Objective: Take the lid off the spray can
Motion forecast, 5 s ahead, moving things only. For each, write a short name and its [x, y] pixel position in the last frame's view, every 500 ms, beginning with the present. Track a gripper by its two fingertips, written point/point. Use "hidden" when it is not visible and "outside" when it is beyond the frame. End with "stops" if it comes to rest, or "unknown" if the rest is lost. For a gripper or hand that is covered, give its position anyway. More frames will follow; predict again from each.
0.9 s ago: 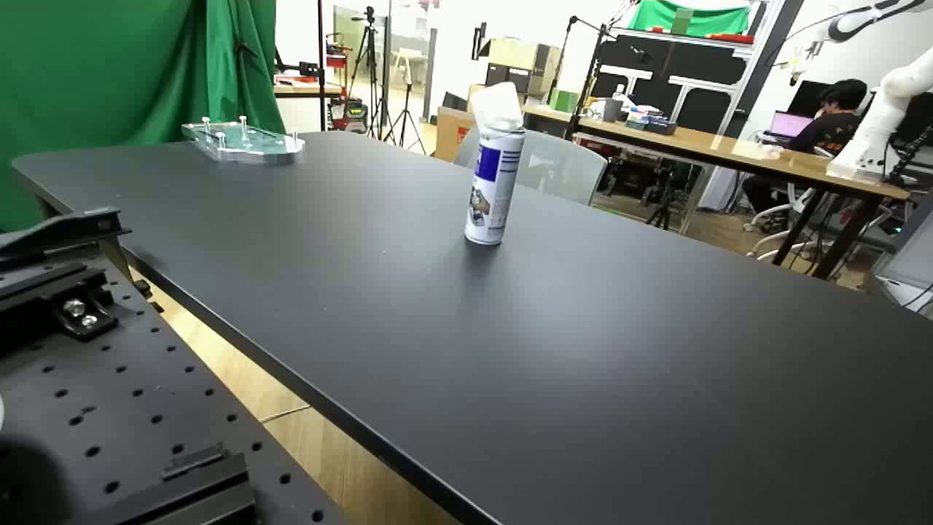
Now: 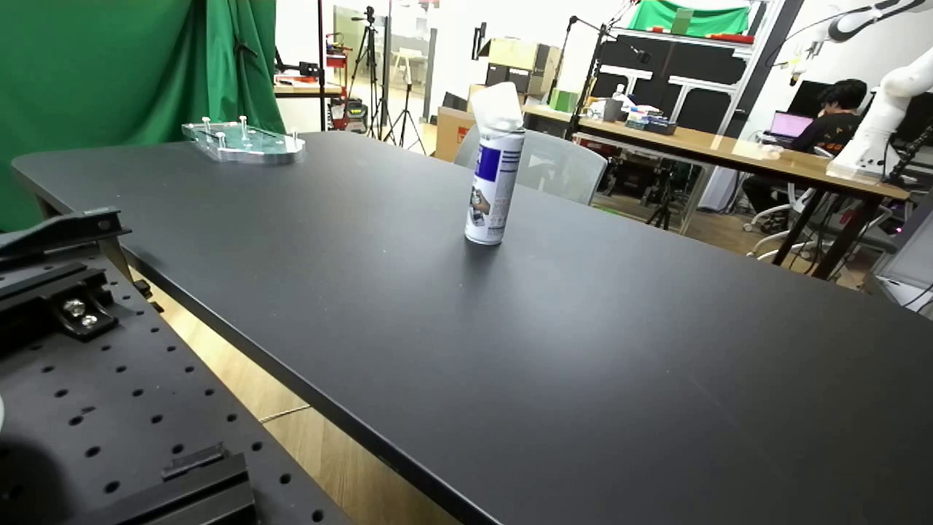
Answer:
translucent plastic lid: [497, 108] [497, 108] [497, 108] [497, 108] [497, 108] [497, 108] [497, 108] [500, 106] [481, 85] [450, 45] [403, 64]
gripper: outside outside [524, 31]/[480, 32] [533, 58]/[491, 56] [517, 72]/[479, 68] [517, 88]/[480, 84] [508, 105]/[477, 101] [506, 107]/[482, 103] [485, 81]/[464, 74] [455, 34]/[435, 28] [403, 54]/[385, 49]

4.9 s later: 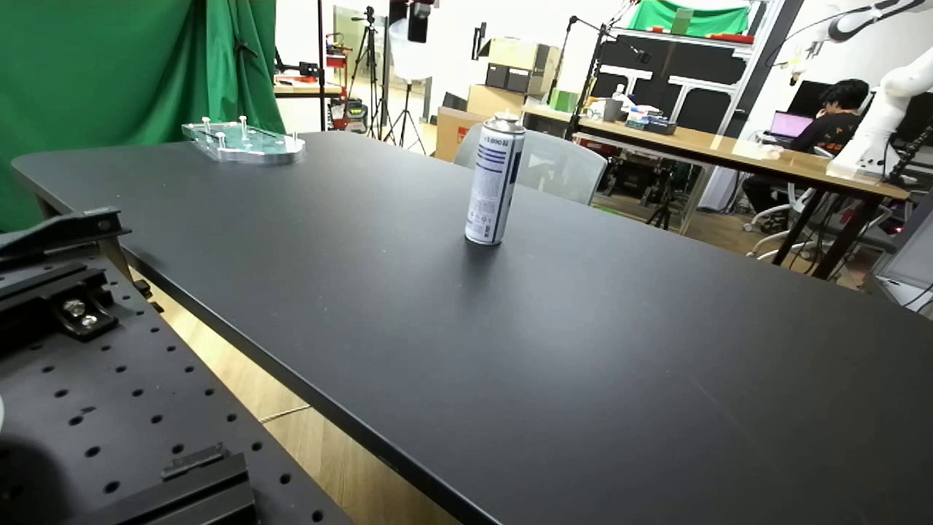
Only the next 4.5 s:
translucent plastic lid: [413, 50] [378, 103] [380, 139] [385, 174] [386, 198] [383, 193] [385, 193] [396, 219] [404, 240] [405, 242]
gripper: [417, 43]/[398, 38] [377, 96]/[362, 91] [377, 160]/[365, 153] [382, 191]/[376, 183] [377, 192]/[380, 187] [373, 187]/[377, 180] [374, 187]/[379, 179] [387, 215]/[389, 205] [402, 241]/[401, 226] [398, 216]/[394, 202]

